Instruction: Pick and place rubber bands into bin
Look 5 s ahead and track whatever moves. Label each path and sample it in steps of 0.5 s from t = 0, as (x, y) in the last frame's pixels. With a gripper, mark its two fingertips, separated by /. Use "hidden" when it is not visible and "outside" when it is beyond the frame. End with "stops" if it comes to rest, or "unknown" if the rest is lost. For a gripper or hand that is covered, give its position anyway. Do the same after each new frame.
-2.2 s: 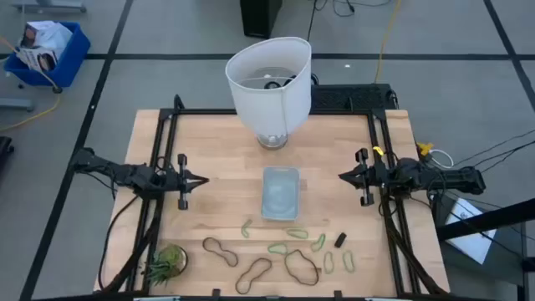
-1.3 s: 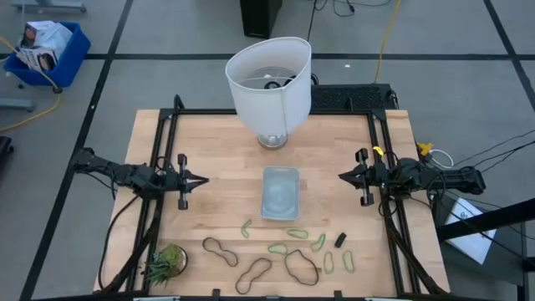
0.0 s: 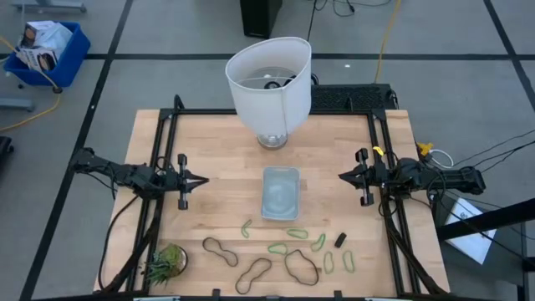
robot's left gripper: (209, 180)/(209, 182) (209, 180)/(209, 182) (209, 180)/(209, 182) (209, 180)/(209, 182) (209, 180)/(209, 181) (205, 174)/(205, 176) (215, 202)/(215, 202) (216, 225)/(216, 228) (214, 230)/(212, 245) (214, 233)/(212, 242) (218, 232)/(218, 233)

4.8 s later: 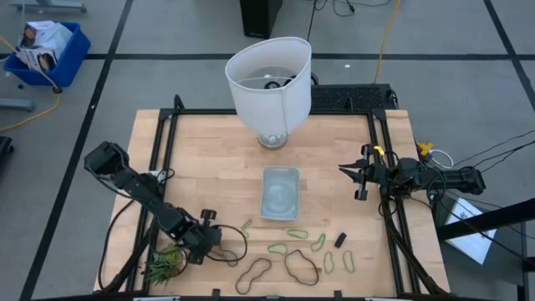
black rubber band: (221, 252) (221, 229) (232, 204) (255, 199) (278, 194) stops
robot's left gripper: (215, 241)/(215, 241) (218, 206)/(218, 206) (240, 183)/(240, 183) (273, 178)/(273, 178) (282, 184)/(282, 186) (280, 180)/(280, 193) (268, 196)/(266, 206) (259, 200)/(259, 201) (239, 193)/(239, 193) (219, 185)/(219, 185) (222, 198)/(222, 198)

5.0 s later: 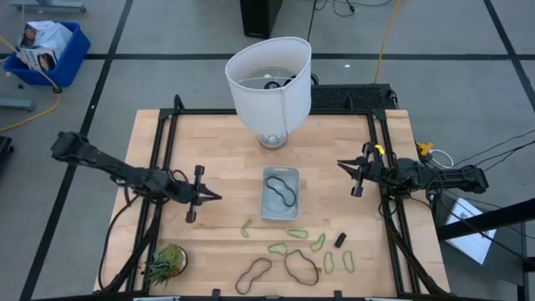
small black rubber piece: (340, 240) (340, 240) (340, 240) (340, 240) (340, 240) hidden hidden (329, 237) (315, 222) (302, 212) (291, 205)
robot's right gripper: (337, 163)/(338, 162) (335, 181)/(335, 180) (331, 216)/(327, 208) (337, 246)/(330, 232) (341, 250)/(333, 234) (341, 249)/(334, 234) (340, 245)/(336, 238) (334, 238)/(334, 238) (313, 220)/(313, 220) (307, 202)/(307, 202) (283, 199)/(283, 199)

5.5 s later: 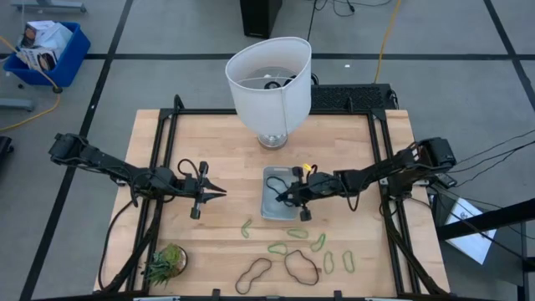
robot's left gripper: (227, 192)/(226, 195) (227, 192)/(226, 195) (227, 193)/(227, 196) (227, 190)/(227, 192) (227, 187)/(227, 190) (227, 193)/(227, 195) (253, 224)/(253, 224) (258, 260)/(259, 262) (254, 259)/(256, 272) (253, 256)/(256, 265) (254, 262)/(254, 262)
robot's right gripper: (279, 198)/(278, 195) (278, 198)/(277, 187) (300, 194)/(299, 192) (323, 179)/(323, 179) (331, 181)/(331, 181) stops

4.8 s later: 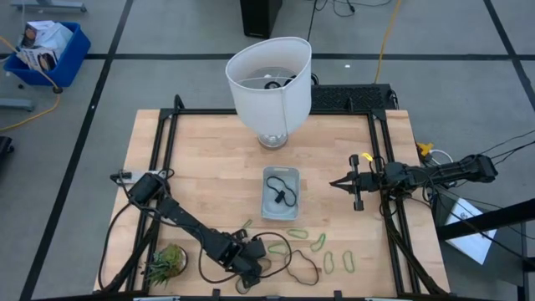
black rubber band: (253, 276) (251, 250) (246, 227) (237, 210) (252, 190) (273, 186) (281, 189) (281, 193) stops
robot's left gripper: (254, 258)/(255, 262) (258, 262)/(258, 262) (243, 218)/(243, 218) (230, 195)/(230, 195) (254, 178)/(254, 178) (287, 181)/(287, 181) (286, 176)/(287, 183) (275, 179)/(277, 191) (241, 179)/(241, 179) (230, 183)/(231, 184) (229, 181)/(229, 181)

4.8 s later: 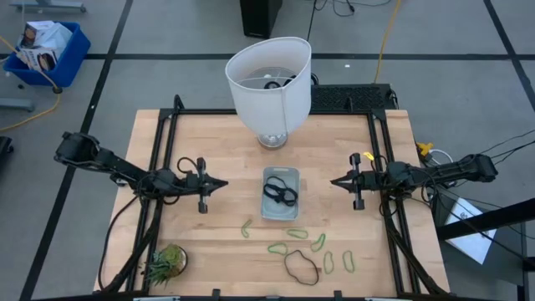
black rubber band: (302, 268) (302, 268) (302, 268) (302, 268) (302, 268) (302, 268) (301, 266) (299, 262) (299, 259) (301, 258) (308, 255)
robot's left gripper: (228, 183)/(228, 183) (225, 189)/(225, 190) (211, 192)/(211, 192) (215, 200)/(215, 200) (217, 188)/(217, 190) stops
robot's right gripper: (330, 183)/(330, 183) (331, 184)/(331, 184) (335, 189)/(335, 189) (333, 204)/(333, 204) (313, 240)/(312, 239) (302, 253)/(299, 241) (304, 267)/(301, 255) (304, 263)/(302, 252) (306, 258)/(305, 250) (305, 252)/(305, 251) (312, 229)/(312, 229)

